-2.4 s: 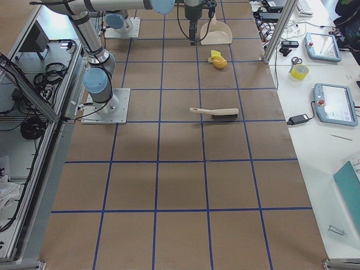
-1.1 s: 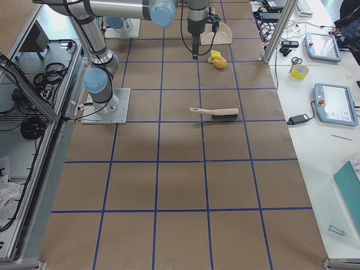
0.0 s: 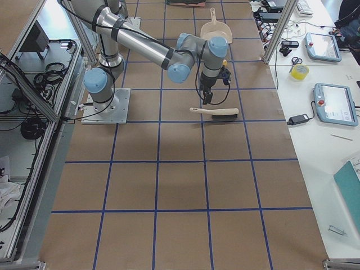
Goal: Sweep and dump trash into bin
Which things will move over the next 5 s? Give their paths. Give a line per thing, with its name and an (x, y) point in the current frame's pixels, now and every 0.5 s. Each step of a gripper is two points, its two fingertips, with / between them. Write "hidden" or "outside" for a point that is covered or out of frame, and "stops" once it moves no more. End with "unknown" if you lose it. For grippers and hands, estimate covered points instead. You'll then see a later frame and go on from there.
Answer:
beige hand brush with black bristles: (218, 113) (218, 113) (218, 113) (218, 113) (218, 113) (218, 113) (218, 113) (221, 111) (221, 98) (220, 87) (217, 79)
robot's left gripper: outside outside outside (217, 1)/(205, 3) (219, 8)/(208, 8) (220, 13)/(208, 12) (219, 15)/(208, 15) (218, 17)/(208, 17) (217, 18)/(210, 18) stops
robot's right gripper: (201, 91)/(204, 104) (201, 101)/(203, 114) (198, 106)/(199, 119) (197, 107)/(198, 119) (196, 109)/(197, 119) (196, 110)/(197, 117) (196, 112)/(197, 115) (198, 109)/(198, 113) (200, 96)/(201, 100) (198, 80)/(198, 83) (194, 68)/(194, 71)

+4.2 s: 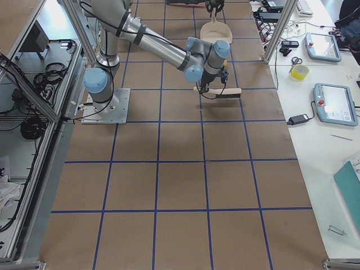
beige hand brush with black bristles: (222, 92) (219, 84) (216, 75) (213, 67) (214, 60) (215, 54) (214, 47) (213, 42) (213, 39) (214, 40) (218, 49)
yellow sponge piece: hidden hidden hidden (215, 54) (214, 50) (212, 46) (212, 39) (212, 34) (212, 32) (211, 30) hidden
orange potato-shaped lump: (220, 62) (220, 62) (220, 61) (220, 61) (221, 55) (222, 49) (222, 43) (223, 38) (223, 35) (224, 33) (225, 32)
small bread piece: hidden hidden hidden (211, 60) (213, 54) (214, 49) (216, 42) (217, 37) (217, 34) (217, 33) hidden
robot's right gripper: (201, 90)/(200, 93) (197, 75)/(196, 78) (193, 66)/(192, 69) (192, 62)/(192, 65) (195, 56)/(195, 59) (196, 50)/(195, 52) (196, 42)/(195, 45) (195, 36)/(194, 38) (194, 30)/(193, 33) (195, 33)/(194, 36) (198, 43)/(197, 46)

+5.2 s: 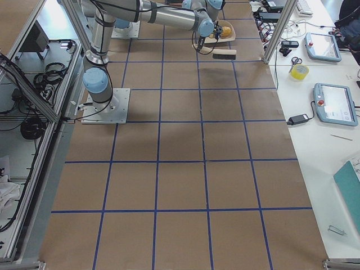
beige hand brush with black bristles: (220, 53) (220, 68) (221, 83) (221, 98) (220, 106) (219, 109) (219, 111) stops
robot's left gripper: (217, 16)/(213, 17) (215, 7)/(211, 8) outside outside outside outside outside outside stops
robot's right gripper: (199, 49)/(198, 51) (200, 66)/(200, 69) (200, 85)/(200, 88) (198, 96)/(199, 100) (198, 104)/(198, 108) (197, 110)/(197, 114) (197, 110)/(197, 114) (196, 109)/(197, 113) (197, 108)/(197, 115) (203, 99)/(203, 112) (205, 73)/(204, 86)

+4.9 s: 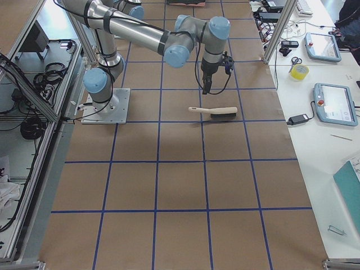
beige dustpan: hidden hidden hidden hidden hidden hidden hidden hidden (213, 3) (216, 13) (219, 22)
robot's left gripper: outside outside outside outside outside outside outside outside outside outside (219, 8)/(215, 8)
robot's right gripper: (205, 80)/(205, 94) (200, 50)/(200, 61) (195, 42)/(195, 54) (194, 42)/(195, 53) (194, 42)/(195, 54) (194, 42)/(195, 54) (193, 43)/(194, 54) (194, 43)/(195, 54) (194, 43)/(195, 55) (193, 45)/(193, 56) (192, 46)/(193, 57)

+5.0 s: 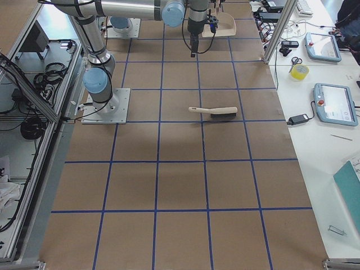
beige dustpan: (219, 23) (219, 28) (219, 33) (217, 33) stops
robot's left gripper: (219, 9)/(215, 9) (222, 13)/(218, 13) (222, 19)/(218, 19) (221, 18)/(217, 18) (220, 18)/(216, 18) (220, 19)/(216, 18) (220, 19)/(215, 18) (221, 16)/(214, 15) (219, 7)/(212, 8) outside outside
robot's right gripper: (192, 46)/(193, 57) (192, 46)/(193, 57) (192, 46)/(193, 57) (192, 46)/(193, 57) (192, 46)/(193, 57) (192, 46)/(193, 57) (194, 42)/(194, 54) (193, 42)/(192, 53) (191, 42)/(190, 54) (184, 36)/(182, 48) (186, 38)/(184, 50)

